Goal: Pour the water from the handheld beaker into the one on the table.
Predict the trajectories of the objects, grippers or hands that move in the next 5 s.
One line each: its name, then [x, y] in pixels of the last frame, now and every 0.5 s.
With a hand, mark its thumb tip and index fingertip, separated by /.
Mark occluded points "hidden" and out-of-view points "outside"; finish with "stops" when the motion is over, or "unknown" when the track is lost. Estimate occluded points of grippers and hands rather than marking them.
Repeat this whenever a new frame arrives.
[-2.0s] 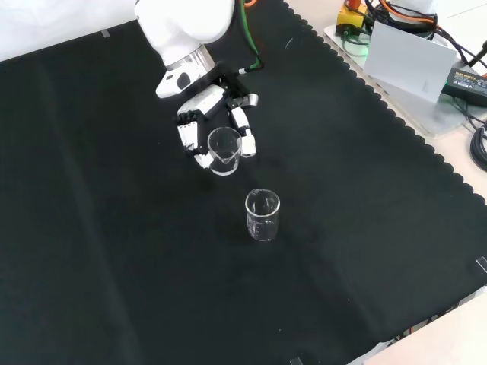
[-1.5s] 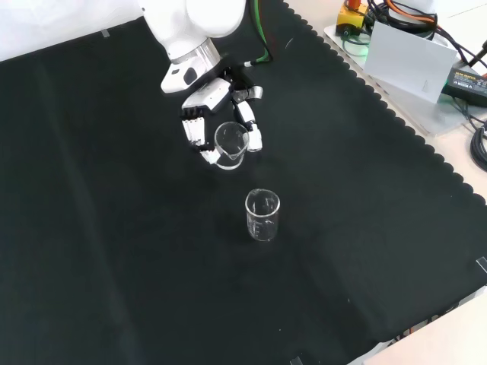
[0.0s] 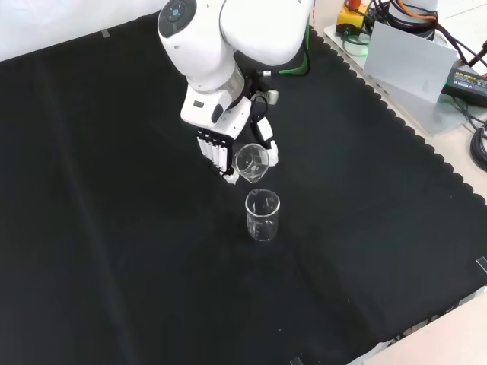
clear glass beaker: [250, 162] [256, 165] [261, 166] [264, 168] [266, 168] stops
white five-fingered robot hand: [272, 162]/[234, 177] [278, 164]/[240, 181] [281, 165]/[244, 182] [284, 166]/[247, 183] stops

